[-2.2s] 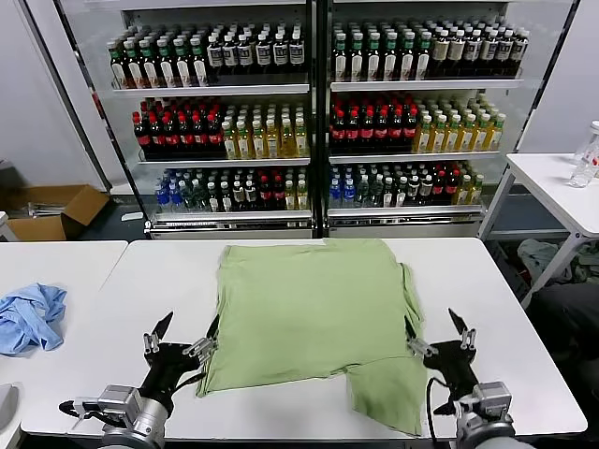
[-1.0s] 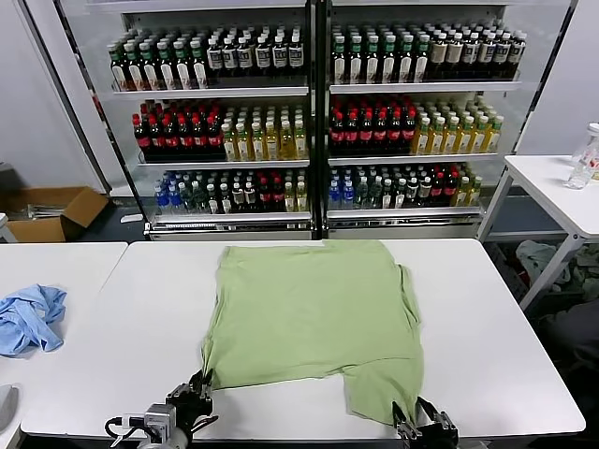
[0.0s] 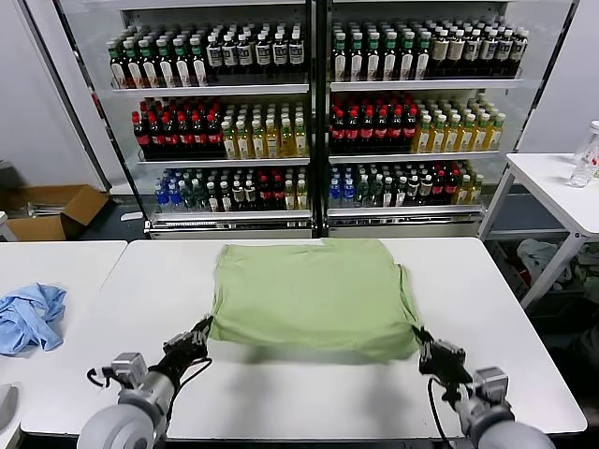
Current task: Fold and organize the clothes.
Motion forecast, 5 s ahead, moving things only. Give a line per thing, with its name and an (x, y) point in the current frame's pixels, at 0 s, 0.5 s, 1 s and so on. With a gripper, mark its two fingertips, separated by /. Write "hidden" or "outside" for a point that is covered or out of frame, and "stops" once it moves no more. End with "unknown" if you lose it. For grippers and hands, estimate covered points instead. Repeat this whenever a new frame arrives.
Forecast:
light green polo shirt: (314, 299) (313, 293) (313, 290) (314, 291) (315, 294) (315, 312) (316, 330) stops
robot's left gripper: (214, 311)/(216, 311) (222, 298)/(231, 297) (198, 310)/(226, 308) (205, 321)/(225, 320) (219, 330)/(221, 329) (208, 354)/(210, 354) (183, 358)/(197, 356) (177, 316)/(211, 312) (199, 289)/(231, 285) (201, 286)/(231, 281) (218, 291)/(234, 288)
robot's right gripper: (413, 311)/(411, 311) (408, 294)/(396, 298) (425, 308)/(394, 318) (418, 326)/(393, 332) (407, 339)/(402, 341) (411, 369)/(408, 370) (434, 347)/(412, 354) (431, 293)/(396, 301) (403, 254)/(373, 260) (383, 253)/(355, 257) (368, 263)/(355, 264)

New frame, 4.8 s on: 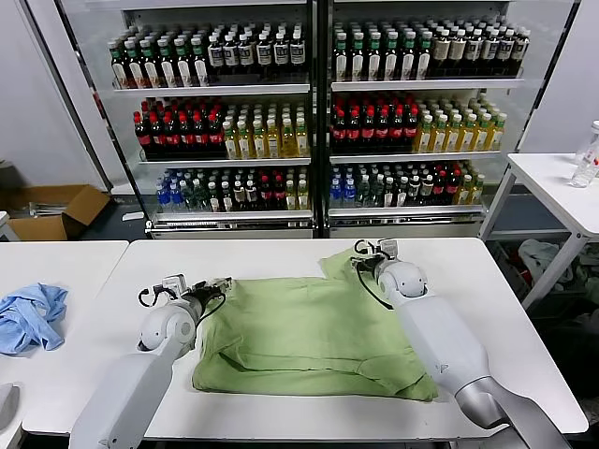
light green polo shirt: (316, 333) (316, 332) (316, 334) (316, 337) (316, 340) (317, 348) (318, 352) (311, 350) (271, 342) (219, 334) (245, 338)
robot's left gripper: (210, 288)/(233, 284) (226, 295)/(232, 294) (224, 289)/(226, 289) (212, 280)/(214, 280) (215, 302)/(216, 301) (208, 316)/(221, 316) (202, 344)/(236, 345) (207, 346)/(221, 346) (167, 324)/(169, 323) (130, 284)/(133, 283) (231, 299)/(234, 298)
robot's right gripper: (373, 260)/(353, 263) (362, 265)/(358, 265) (364, 250)/(362, 251) (386, 255)/(384, 256) (404, 301)/(401, 301) (423, 332)/(403, 336) (436, 336)/(399, 344) (436, 335)/(398, 343) (437, 331)/(399, 338) (436, 333)/(398, 340) (440, 335)/(402, 342)

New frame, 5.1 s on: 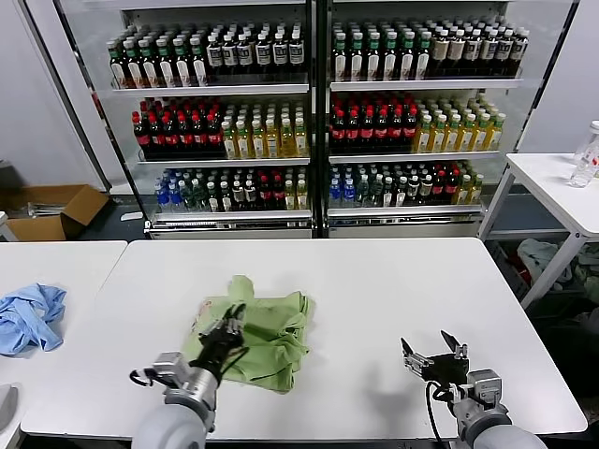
light green polo shirt: (250, 339) (249, 340) (249, 340) (249, 340) (250, 340) (236, 334) (213, 319) (215, 300) (236, 298) (268, 308) (274, 310)
robot's left gripper: (242, 303)/(247, 302) (231, 304)/(258, 303) (187, 314)/(222, 311) (197, 325)/(227, 321) (210, 329)/(220, 327) (208, 319)/(210, 318) (128, 285)/(129, 284) (196, 272)/(198, 272) (303, 280)/(307, 278) (283, 273)/(308, 271) (196, 279)/(231, 273)
robot's right gripper: (440, 335)/(401, 341) (436, 331)/(398, 337) (432, 333)/(394, 339) (438, 332)/(400, 338) (443, 332)/(404, 337) (447, 327)/(408, 333) (443, 321)/(404, 326) (441, 309)/(402, 315) (446, 295)/(407, 301) (410, 287)/(374, 293) (345, 292)/(315, 296)

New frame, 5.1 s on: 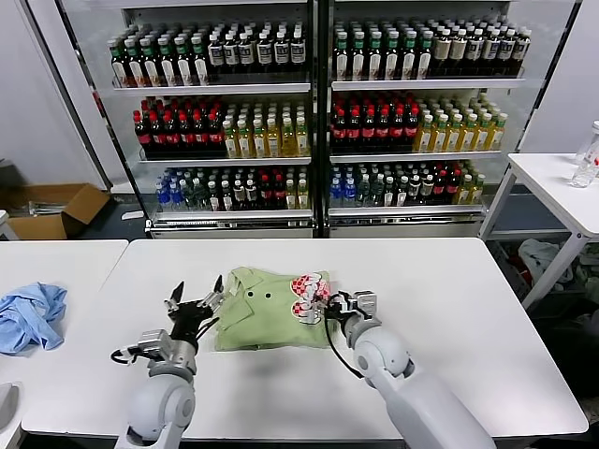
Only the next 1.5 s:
light green polo shirt: (274, 310) (301, 305) (327, 301) (336, 300)
robot's left gripper: (186, 281)/(222, 274) (172, 284)/(209, 278) (180, 292)/(217, 287) (184, 297)/(223, 294)
robot's right gripper: (339, 295)/(313, 298) (333, 299)/(326, 300) (378, 277)/(372, 279) (417, 266)/(388, 272)

